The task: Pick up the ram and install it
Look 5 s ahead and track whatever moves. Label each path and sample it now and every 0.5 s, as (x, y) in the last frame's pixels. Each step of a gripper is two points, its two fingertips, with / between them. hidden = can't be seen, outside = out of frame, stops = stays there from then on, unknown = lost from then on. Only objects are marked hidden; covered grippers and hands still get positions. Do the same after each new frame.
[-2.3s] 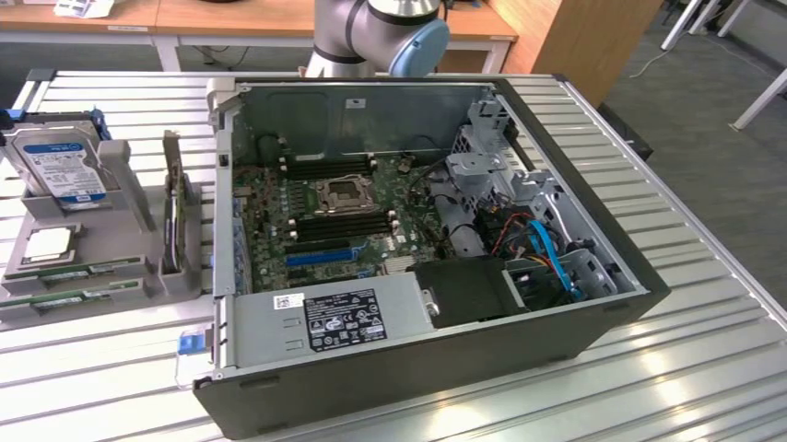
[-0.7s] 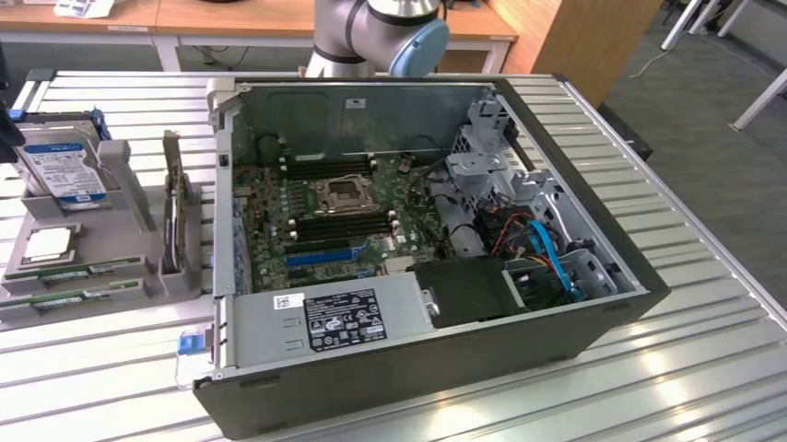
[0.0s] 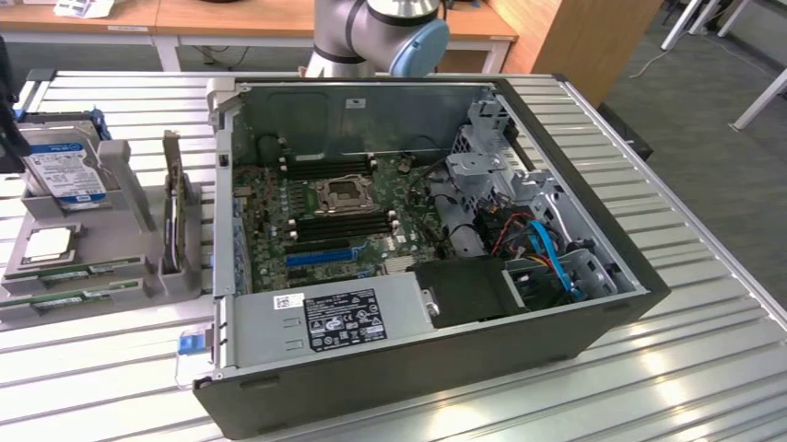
black robot gripper: (14, 172)/(0, 185) (18, 180)/(2, 193) (22, 186)/(4, 200) (25, 192)/(8, 204) (29, 197)/(12, 209) (32, 203)/(16, 214) (36, 208)/(20, 219) (40, 214)/(24, 224) (43, 218)/(27, 227) (46, 221)/(31, 231) (49, 224)/(34, 234)

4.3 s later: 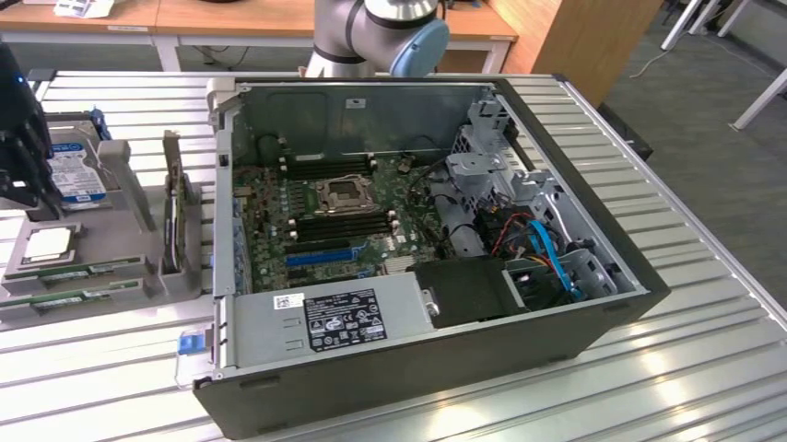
black robot gripper: (44, 220)/(30, 230) (47, 223)/(33, 233) (50, 226)/(35, 236) (53, 229)/(38, 239) (55, 232)/(40, 242) (56, 235)/(43, 245) (57, 237)/(44, 247) (57, 239)/(44, 249) (56, 244)/(43, 254) (54, 249)/(42, 259) (52, 253)/(41, 264)

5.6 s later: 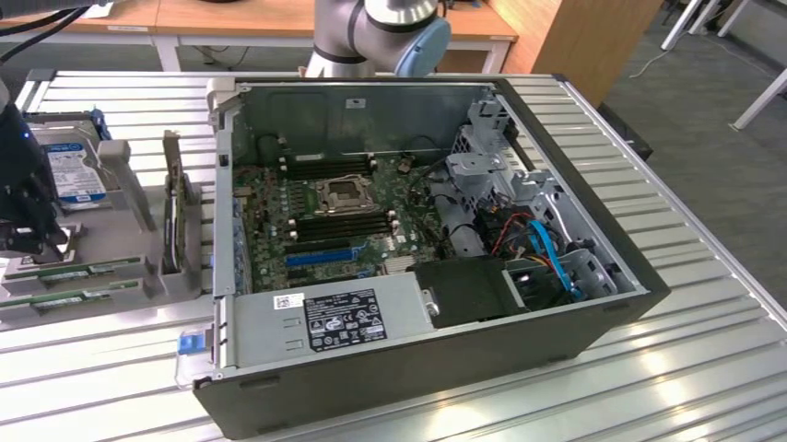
black robot gripper: (50, 259)/(39, 270) (51, 264)/(41, 275) (52, 270)/(42, 281) (53, 275)/(43, 286) (54, 280)/(44, 291) (55, 283)/(45, 294) (57, 284)/(47, 295) (58, 286)/(48, 297) (60, 287)/(50, 298) (63, 288)/(53, 299) (66, 289)/(57, 300)

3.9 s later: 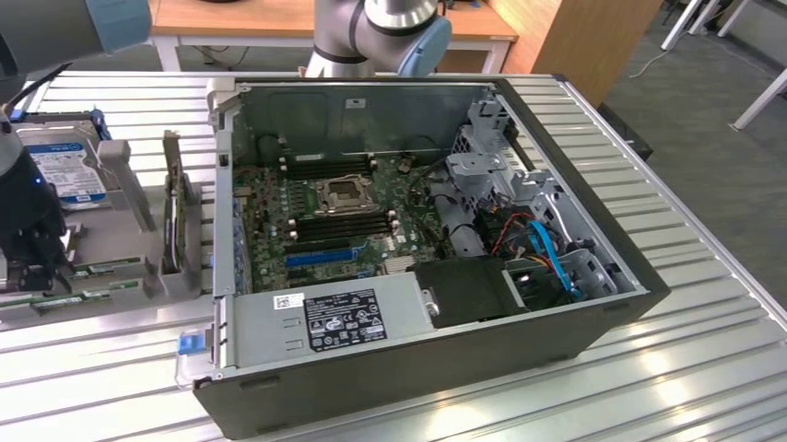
black robot gripper: (59, 287)/(49, 298) (62, 288)/(53, 299) (65, 289)/(56, 300) (68, 289)/(59, 300) (71, 289)/(63, 301) (75, 289)/(67, 300) (78, 288)/(71, 299) (81, 287)/(75, 298) stops

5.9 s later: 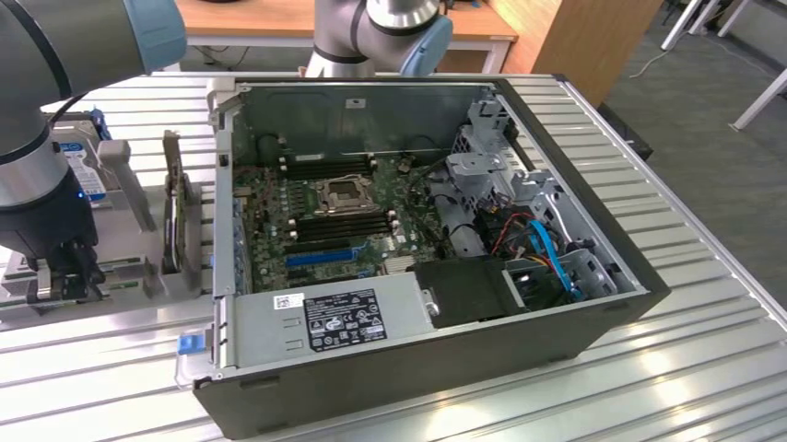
green RAM stick: (71, 296) (71, 296) (71, 296) (71, 296) (71, 297) (71, 297) (70, 297) (68, 296) (66, 294) (59, 289) (53, 280)
black robot gripper: (84, 289)/(79, 301) (84, 291)/(80, 299) (84, 292)/(81, 298) (84, 293)/(82, 298) (84, 293)/(82, 297) (83, 293)/(82, 297) (82, 293)/(81, 297) (81, 292)/(79, 296) (78, 290)/(77, 294) (74, 284)/(73, 287) (68, 274)/(67, 278)

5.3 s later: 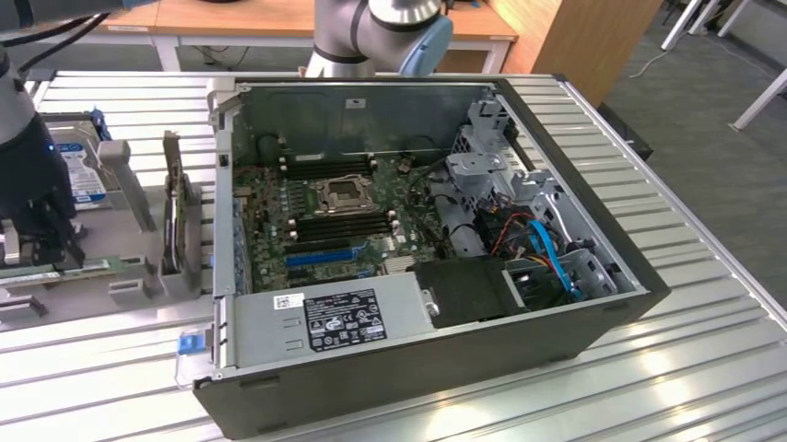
green RAM stick: (49, 275) (44, 267) (40, 259) (35, 251) (30, 244) (25, 236) (20, 228) (15, 220) (8, 208) (3, 197) (0, 187)
black robot gripper: (65, 269)/(64, 273) (60, 261)/(59, 265) (55, 254)/(54, 258) (50, 246)/(49, 250) (44, 238)/(43, 242) (38, 230)/(37, 234) (32, 222)/(31, 225) (26, 214)/(25, 217) (18, 201)/(17, 205) (11, 190)/(9, 194) (4, 179)/(2, 183)

